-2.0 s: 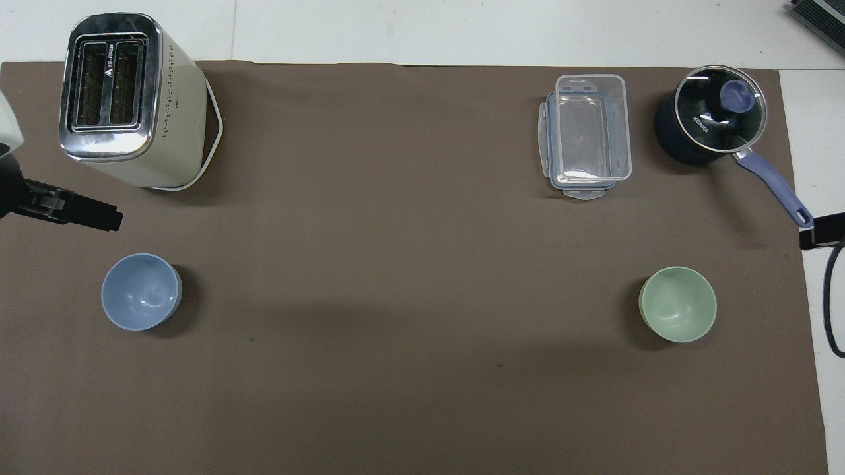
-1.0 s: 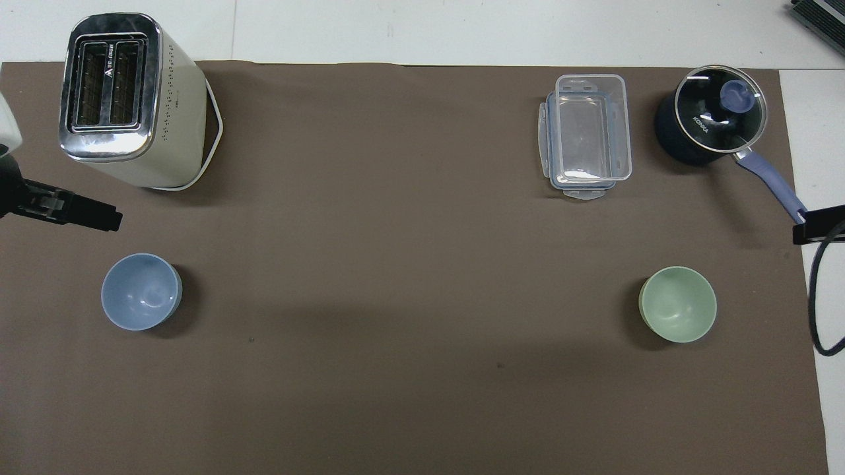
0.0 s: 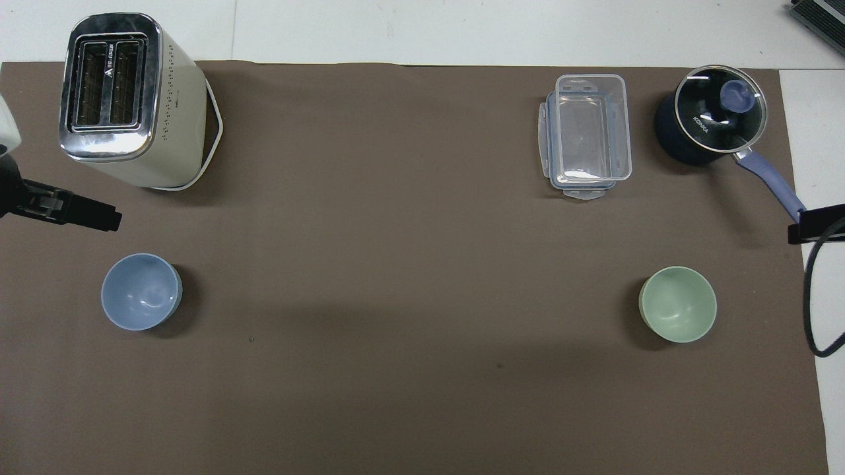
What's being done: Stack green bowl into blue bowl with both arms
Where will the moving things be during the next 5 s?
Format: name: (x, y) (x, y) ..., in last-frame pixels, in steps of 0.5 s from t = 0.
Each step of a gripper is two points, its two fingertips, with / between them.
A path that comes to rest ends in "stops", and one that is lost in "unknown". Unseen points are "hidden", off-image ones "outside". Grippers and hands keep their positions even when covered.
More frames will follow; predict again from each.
robot's left gripper: (112, 220)/(42, 205) (112, 220)/(42, 205) (112, 220)/(42, 205) (112, 220)/(42, 205) (112, 220)/(42, 205) (112, 220)/(42, 205) (112, 221)/(42, 206) (113, 221)/(43, 206) (107, 228)/(38, 214) (107, 242)/(41, 229) (121, 268)/(62, 257)

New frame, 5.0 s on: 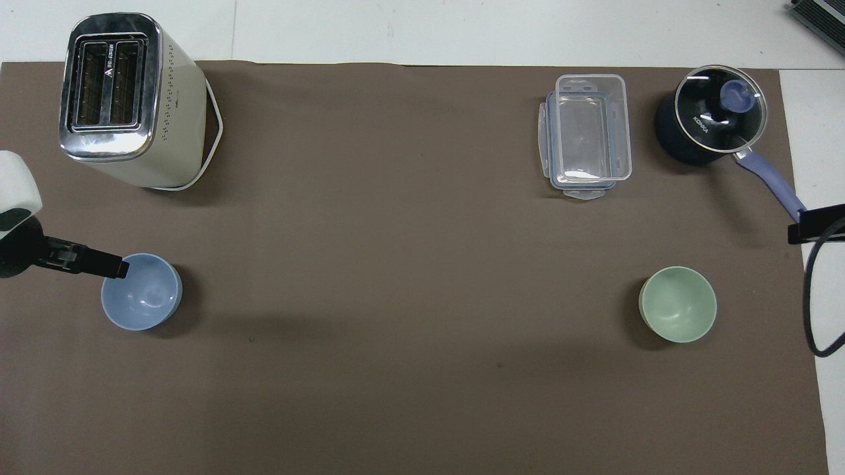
blue bowl: (141, 292) (141, 292) (141, 292) (141, 292) (142, 291) (145, 291) (149, 292) (219, 289) (328, 290) (404, 299) (415, 302)
robot's left gripper: (120, 267)/(62, 256) (109, 283)/(55, 276) (113, 293)/(62, 289) (121, 299)/(74, 296) (123, 291)/(83, 291) (118, 289)/(111, 290) (113, 288)/(111, 288) (190, 284)/(188, 284) (299, 286)/(297, 286) (376, 296)/(374, 296) (384, 299)/(377, 299)

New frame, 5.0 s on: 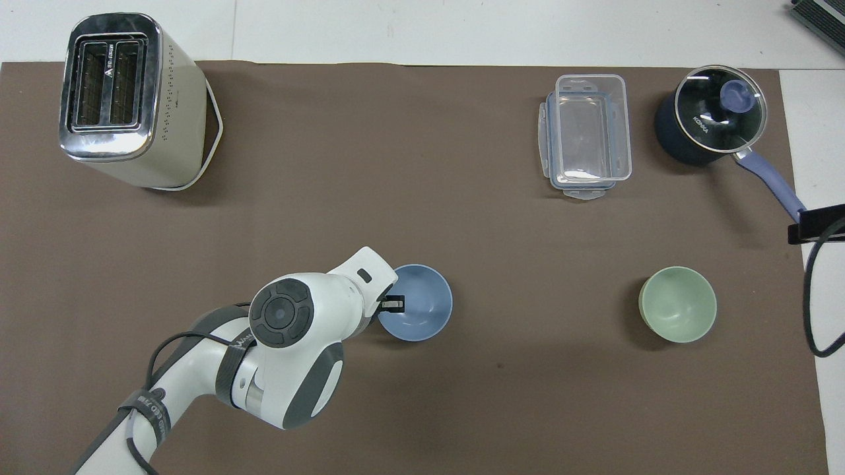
robot's left gripper: (383, 299)/(378, 299) (401, 283)/(359, 284) (343, 252)/(292, 252) (199, 233)/(136, 225) (126, 225)/(58, 212) (124, 223)/(56, 210) (120, 223)/(51, 210) (121, 224)/(51, 211) (119, 224)/(50, 211) (104, 223)/(33, 211) (103, 224)/(32, 212)
robot's right gripper: outside/(798, 233) outside/(798, 233) outside/(798, 233) outside/(798, 233) outside/(798, 233) outside/(798, 233) outside/(798, 233) outside/(798, 234) (796, 239)/(733, 239) (760, 269)/(708, 272) (737, 293)/(690, 298)

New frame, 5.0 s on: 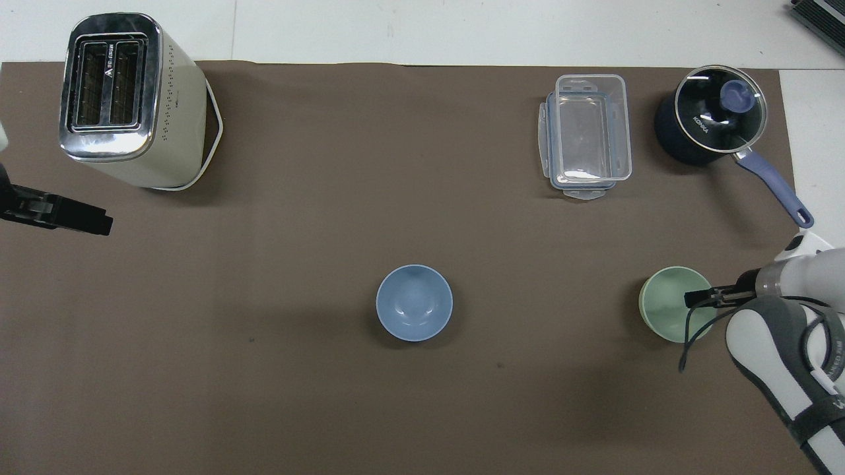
green bowl: (679, 305) (678, 304) (679, 297) (689, 270) (644, 244) (531, 251) (452, 264) (427, 277) (416, 296) stops
robot's right gripper: (736, 294)/(689, 299) (722, 296)/(693, 299) (712, 291)/(710, 292) (724, 266)/(722, 266) (682, 241)/(679, 241) (568, 254)/(565, 253) (491, 271)/(488, 270) (469, 282)/(466, 282) (457, 300)/(454, 299) (449, 305)/(447, 305) (450, 305)/(447, 305)

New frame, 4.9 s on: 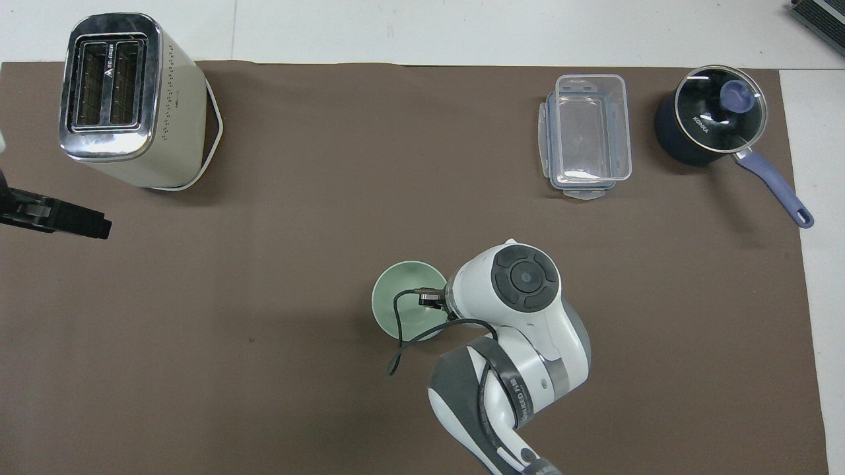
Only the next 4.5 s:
robot's right gripper: (449, 305)/(447, 304) (451, 307)/(449, 307) (465, 302)/(431, 298) (530, 248)/(477, 238) (623, 208)/(563, 197) (754, 210)/(683, 197) (821, 230)/(746, 215) (835, 236)/(761, 228) stops

